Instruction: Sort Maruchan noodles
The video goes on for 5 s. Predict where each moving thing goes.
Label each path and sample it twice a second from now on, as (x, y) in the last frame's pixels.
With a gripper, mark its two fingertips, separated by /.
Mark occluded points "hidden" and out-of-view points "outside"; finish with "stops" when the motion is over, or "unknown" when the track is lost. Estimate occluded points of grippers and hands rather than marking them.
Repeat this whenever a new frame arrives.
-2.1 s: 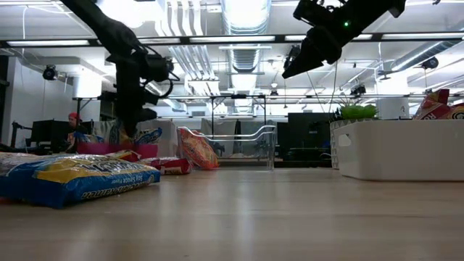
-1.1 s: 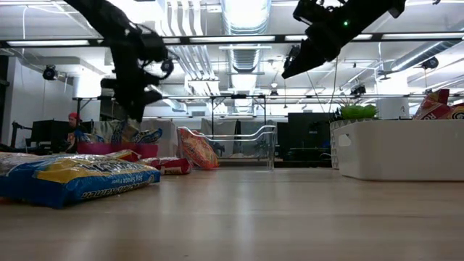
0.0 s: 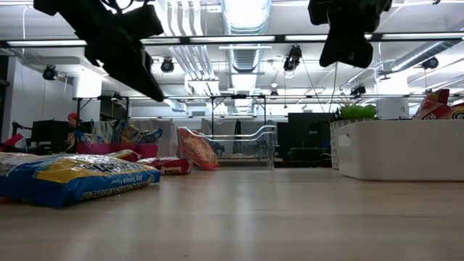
red noodle packet: (164, 166) (164, 166) (174, 167) (188, 168) (189, 168) (189, 168) (189, 168) (190, 167) (189, 165) (188, 163) (186, 161)
robot's left gripper: (163, 100)/(161, 100) (172, 140)/(173, 142) (186, 170)/(187, 171) (212, 143)/(211, 143) (182, 115)/(181, 115) (164, 142)/(163, 143) (161, 155)/(160, 155) (154, 175)/(153, 175) stops
robot's right gripper: (322, 64)/(322, 64) (323, 58)/(323, 58) (322, 59)/(322, 59) (316, 63)/(316, 63) (287, 100)/(287, 100) (251, 111)/(260, 118) (224, 133)/(243, 141) (213, 142)/(232, 151) (212, 150)/(232, 159) (184, 145)/(199, 167) (183, 143)/(192, 157)

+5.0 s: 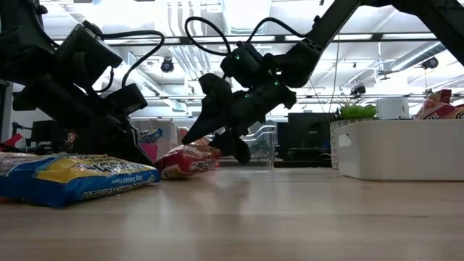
red noodle packet: (186, 161) (189, 156) (228, 124) (300, 88) (368, 70) (396, 89) (397, 107) (384, 123) (363, 128) (358, 129) (357, 129)
robot's left gripper: (156, 174)/(156, 175) (159, 167)/(158, 168) (170, 117)/(170, 117) (179, 46)/(179, 45) outside (187, 11)/(188, 10) stops
robot's right gripper: (183, 143)/(192, 157) (191, 146)/(191, 146) (226, 100)/(226, 100) (282, 57)/(282, 57) (377, 58)/(377, 58) (393, 76)/(393, 76) (390, 98)/(390, 98) (384, 117)/(385, 117) (351, 120)/(355, 122) (345, 115)/(350, 117) (348, 116)/(352, 118)

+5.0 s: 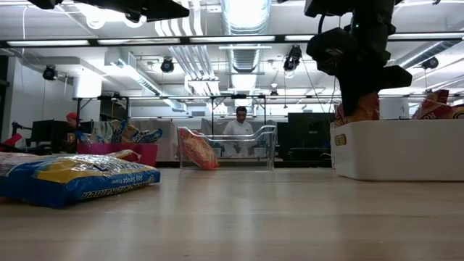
robot's left gripper: (187, 14)/(188, 14) (187, 15)/(188, 14) (185, 29)/(185, 28) (168, 88)/(169, 87) (137, 120)/(139, 120) (122, 139)/(130, 144) (120, 150)/(130, 159) (121, 155)/(131, 166) (119, 152)/(129, 163) (117, 156)/(127, 167) (122, 163)/(122, 164)
robot's right gripper: (348, 116)/(352, 118) (323, 84)/(340, 95) (296, 44)/(303, 58) (282, 64)/(285, 75) (287, 59)/(288, 72) (284, 53)/(285, 67) stops

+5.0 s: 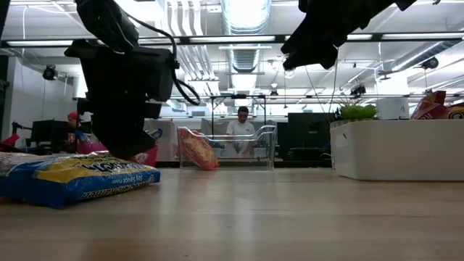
red noodle packet: (115, 163) (158, 150) (194, 138) (202, 136) (208, 134) (226, 123) (259, 95) (312, 39) (377, 25) (371, 76) (376, 108)
robot's left gripper: (122, 163)/(122, 164) (154, 139)/(154, 139) (194, 114)/(194, 114) (202, 108)/(202, 108) (205, 105)/(205, 105) (203, 79)/(201, 79) (186, 35)/(185, 37) (179, 46)/(179, 48) (177, 51)/(177, 54) (174, 55)/(174, 58) (174, 55)/(174, 58)
robot's right gripper: (282, 52)/(283, 65) (282, 54)/(283, 66) (254, 78)/(251, 84) (217, 116)/(217, 113) (214, 131)/(215, 126) (223, 132)/(223, 132) (258, 84)/(258, 84) (302, 34)/(302, 34) (371, 25)/(371, 25) (366, 73)/(366, 73) (370, 103)/(370, 103)

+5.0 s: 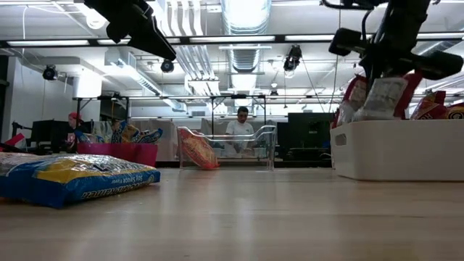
red noodle packet: (376, 108) (374, 114) (371, 118) (365, 125) (359, 135) (356, 141) stops
robot's left gripper: (174, 55)/(174, 58) (174, 54)/(174, 57) (174, 54)/(174, 57) (174, 54)/(174, 57) (175, 54)/(174, 57) (175, 54)/(174, 57) (175, 54)/(175, 57) (175, 57)/(175, 56) (144, 92)/(140, 84) (86, 129)/(84, 115) (30, 142)/(51, 119)
robot's right gripper: (370, 103)/(370, 103) (372, 113)/(380, 115) (355, 103)/(368, 107) (357, 123)/(358, 123) (350, 145)/(350, 145) (343, 133)/(353, 135) (325, 94)/(335, 100) (273, 52)/(276, 58) (259, 45)/(260, 50) (267, 3)/(265, 7) (283, 5)/(281, 8)

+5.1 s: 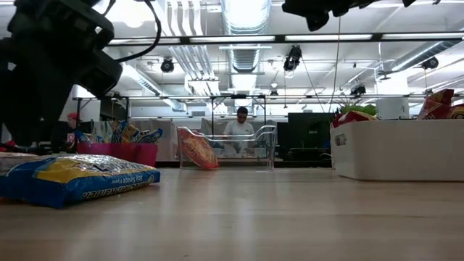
orange noodle packet: (13, 167) (13, 167) (13, 169) (13, 169) (19, 165) (34, 160) (49, 155) (107, 157) (118, 159) (168, 164) (168, 164)
robot's left gripper: (25, 144)/(49, 120) outside/(27, 132) outside/(4, 158) (19, 152)/(39, 149) (58, 120)/(75, 120) (21, 152)/(39, 162) (76, 168)/(92, 167) (157, 103)/(161, 96) (108, 143)/(108, 148) (190, 115)/(191, 111) (168, 122)/(165, 123)
robot's right gripper: (285, 4)/(283, 7) (286, 3)/(283, 6) outside/(282, 2) outside/(282, 2) outside/(282, 3) outside/(282, 3) outside/(282, 3) outside/(282, 3) (284, 1)/(282, 3) (284, 1)/(282, 4) (280, 27)/(279, 31)

